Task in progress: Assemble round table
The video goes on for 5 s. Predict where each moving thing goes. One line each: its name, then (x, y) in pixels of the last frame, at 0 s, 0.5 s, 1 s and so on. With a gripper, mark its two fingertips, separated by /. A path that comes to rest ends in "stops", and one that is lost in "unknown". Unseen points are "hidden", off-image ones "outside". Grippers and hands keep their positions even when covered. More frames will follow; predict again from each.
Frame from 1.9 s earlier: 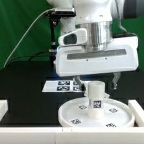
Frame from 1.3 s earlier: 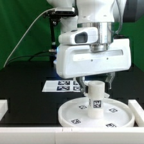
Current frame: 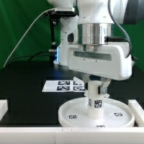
gripper: (89, 91)/(101, 94) (91, 90)/(98, 94) (96, 90)/(95, 94) (97, 88)/(95, 94) (101, 76)/(101, 82) (101, 77)/(101, 83) (101, 69)/(110, 74) (102, 70)/(111, 75) (98, 71)/(116, 75) (95, 72)/(118, 74) (95, 73)/(117, 75)

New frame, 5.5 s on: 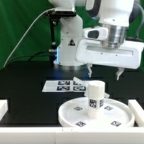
gripper: (94, 78)/(114, 80) (93, 79)/(113, 81) (89, 82)/(107, 84) (89, 81)/(106, 84) (93, 80)/(109, 83) (93, 84)/(109, 87) (95, 86)/(111, 89) (92, 82)/(109, 86) (91, 82)/(107, 87) (83, 84)/(101, 90) (83, 84)/(101, 90)

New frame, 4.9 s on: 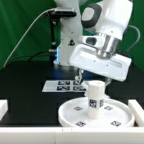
white cross-shaped table base: (92, 88) (92, 88) (93, 88) (94, 89) (97, 89) (97, 89) (98, 89) (101, 89) (99, 88) (99, 80) (97, 62)
gripper: (83, 84)/(101, 90) (84, 85)/(101, 90) (91, 85)/(93, 86) (92, 86)/(92, 86) (93, 85)/(102, 88) (88, 83)/(107, 89) (92, 86)/(109, 94) (90, 86)/(107, 94) (92, 87)/(105, 93) (93, 77)/(106, 81) (87, 58)/(103, 61)

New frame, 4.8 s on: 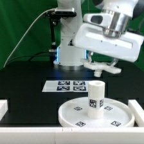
white cross-shaped table base: (100, 68) (94, 56) (96, 52) (97, 52) (98, 56) (99, 61) (94, 64) (95, 69) (96, 75) (97, 78) (96, 79)
gripper: (92, 64)/(107, 67) (85, 57)/(101, 59) (85, 51)/(103, 53) (85, 52)/(104, 54) (83, 58)/(102, 59) (89, 61)/(108, 63) (84, 64)/(102, 66) (86, 70)/(104, 73) (89, 74)/(107, 77) (88, 78)/(106, 82) (88, 78)/(106, 82)

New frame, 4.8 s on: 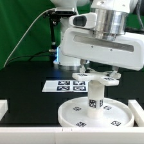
gripper: (88, 78)/(106, 82) (88, 78)/(106, 82) (88, 80)/(101, 85) (92, 80)/(98, 85) (90, 79)/(97, 86) (94, 69)/(103, 74) (87, 67)/(109, 69) (83, 66)/(109, 67) (76, 67)/(102, 66) (76, 72)/(102, 72) (80, 76)/(106, 76)

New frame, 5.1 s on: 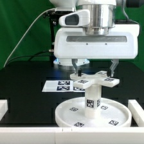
gripper: (81, 77)/(107, 77) (80, 81)/(105, 81) (83, 81)/(101, 82) (84, 81)/(100, 83) (89, 80)/(98, 84) (87, 78)/(99, 84) (83, 65)/(104, 65) (80, 66)/(105, 65) (87, 70)/(112, 69) (86, 72)/(108, 70) (81, 74)/(103, 72)

